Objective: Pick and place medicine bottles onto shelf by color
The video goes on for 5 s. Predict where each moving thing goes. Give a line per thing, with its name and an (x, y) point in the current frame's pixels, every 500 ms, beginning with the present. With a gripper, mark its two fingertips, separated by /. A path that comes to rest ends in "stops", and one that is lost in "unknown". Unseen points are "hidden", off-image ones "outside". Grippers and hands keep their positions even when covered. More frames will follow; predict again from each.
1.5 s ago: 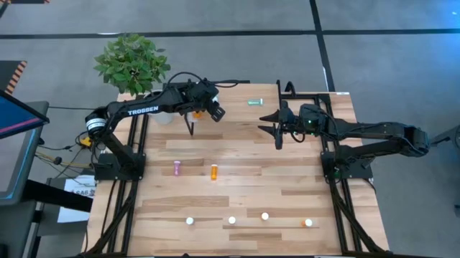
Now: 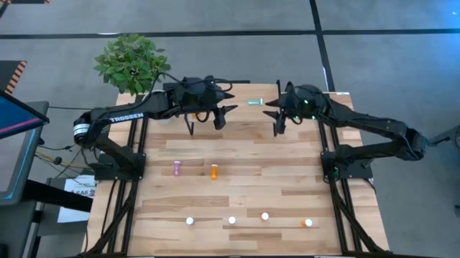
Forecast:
green medicine bottle with white cap: (255, 102) (255, 102) (255, 102) (254, 101) (252, 104) (250, 107) (248, 110) (250, 115) (251, 118) (251, 119) (251, 122)
robot's left gripper: (234, 97)/(237, 105) (219, 99)/(222, 107) (213, 103)/(216, 110) (213, 103)/(216, 111) (214, 104)/(216, 112) (221, 111)/(223, 121) (227, 106)/(230, 117) (240, 109)/(242, 121) (240, 112)/(241, 123) (242, 117)/(242, 124) (241, 116)/(242, 124)
robot's right gripper: (262, 112)/(265, 105) (258, 107)/(259, 100) (257, 107)/(258, 101) (255, 105)/(257, 99) (256, 103)/(258, 99) (253, 108)/(254, 103) (251, 116)/(252, 110) (250, 122)/(250, 115) (249, 123)/(250, 116) (249, 123)/(250, 117) (248, 127)/(249, 121)

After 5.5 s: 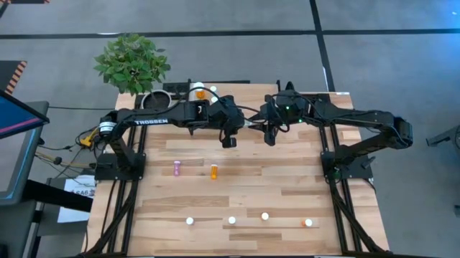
green medicine bottle with white cap: (251, 123) (251, 123) (251, 123) (251, 122) (250, 120) (248, 116) (246, 112) (243, 114) (240, 120) (234, 140) (230, 155)
robot's left gripper: (241, 121)/(241, 126) (242, 118)/(243, 127) (244, 117)/(245, 127) (244, 118)/(246, 127) (244, 118)/(244, 122) (245, 108)/(246, 114) (247, 110)/(248, 116) (246, 112)/(247, 117) (246, 115)/(247, 120) (247, 115)/(247, 121) (233, 111)/(234, 117)
robot's right gripper: (248, 128)/(249, 121) (248, 128)/(249, 121) (248, 128)/(249, 121) (249, 128)/(249, 121) (250, 125)/(251, 116) (264, 121)/(264, 111) (272, 117)/(271, 107) (253, 119)/(252, 106) (242, 121)/(240, 107) (242, 120)/(240, 107) (247, 123)/(246, 110)

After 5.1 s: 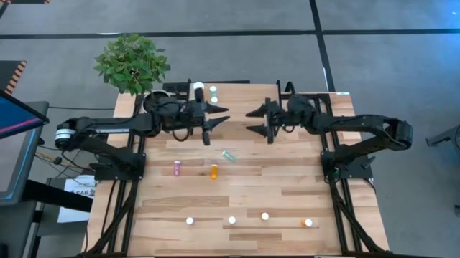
green medicine bottle with white cap: (229, 156) (229, 156) (229, 156) (229, 156) (228, 143) (227, 130) stops
robot's left gripper: (229, 110)/(230, 116) (213, 117)/(215, 122) (213, 119)/(215, 125) (213, 119)/(215, 124) (208, 115)/(210, 121) (206, 114)/(209, 123) (211, 113)/(213, 123) (220, 120)/(222, 129) (225, 121)/(226, 131) stops
robot's right gripper: (245, 128)/(245, 116) (235, 153)/(238, 142) (229, 162)/(234, 151) (231, 162)/(234, 154) (230, 152)/(232, 148) (229, 135)/(231, 130) (231, 133)/(232, 128) (231, 134)/(231, 129) stops

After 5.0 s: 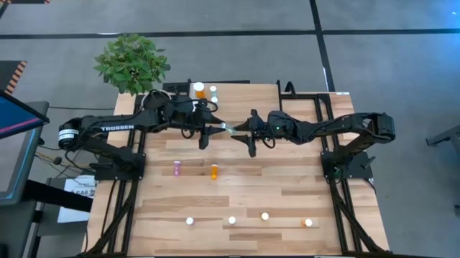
green medicine bottle with white cap: (229, 128) (220, 117) (214, 111) stops
robot's left gripper: (224, 123)/(225, 128) (211, 106)/(212, 111) (214, 105)/(215, 110) (211, 108)/(212, 112) (211, 109)/(212, 114) (213, 107)/(214, 113) (213, 100)/(215, 107) (214, 96)/(215, 104) (203, 117)/(205, 125) (185, 139)/(187, 145) (169, 167)/(175, 172)
robot's right gripper: (230, 137)/(231, 130) (238, 134)/(240, 124) (238, 135)/(240, 125) (238, 136)/(240, 126) (238, 136)/(240, 126) (238, 136)/(240, 126) (238, 136)/(240, 126) (238, 136)/(240, 126) (239, 137)/(240, 127) (239, 137)/(240, 128) (239, 141)/(240, 131)

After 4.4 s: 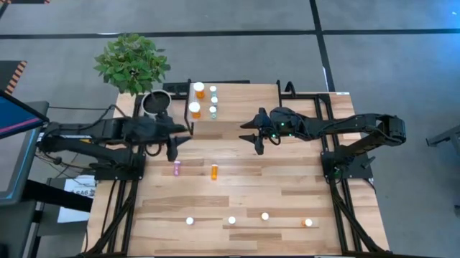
purple medicine bottle with white cap: (177, 168) (178, 168) (179, 168) (181, 168) (188, 163) (207, 152) (221, 142) (231, 135) stops
robot's left gripper: (189, 130)/(192, 137) (168, 164)/(172, 169) (169, 169)/(177, 175) (174, 170)/(182, 175) (178, 168)/(181, 171) (204, 151)/(206, 154) (221, 142)/(222, 147) (231, 136)/(231, 141) stops
robot's right gripper: (239, 137)/(240, 127) (239, 140)/(240, 130) (239, 142)/(240, 132) (239, 142)/(240, 132) (238, 141)/(240, 131) (246, 139)/(247, 128) (250, 139)/(249, 127) (242, 139)/(240, 129) (231, 137)/(229, 127) stops

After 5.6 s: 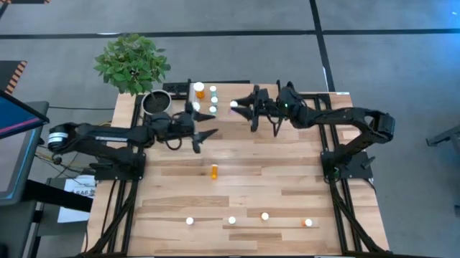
purple medicine bottle with white cap: (233, 108) (232, 95) (233, 90) stops
robot's left gripper: (216, 117)/(218, 128) (206, 111)/(210, 123) (207, 113)/(210, 125) (207, 113)/(210, 125) (207, 113)/(210, 125) (207, 114)/(210, 125) (210, 130)/(211, 142) (209, 136)/(209, 149) (205, 158)/(202, 173) (194, 169)/(192, 185) (194, 169)/(192, 185)
robot's right gripper: (231, 107)/(232, 102) (232, 92)/(234, 87) (229, 88)/(232, 84) (231, 88)/(234, 83) (231, 90)/(236, 84) (237, 92)/(242, 85) (240, 127)/(242, 117) (246, 179)/(244, 166) (243, 200)/(240, 188) (235, 215)/(233, 203) (230, 228)/(227, 216)

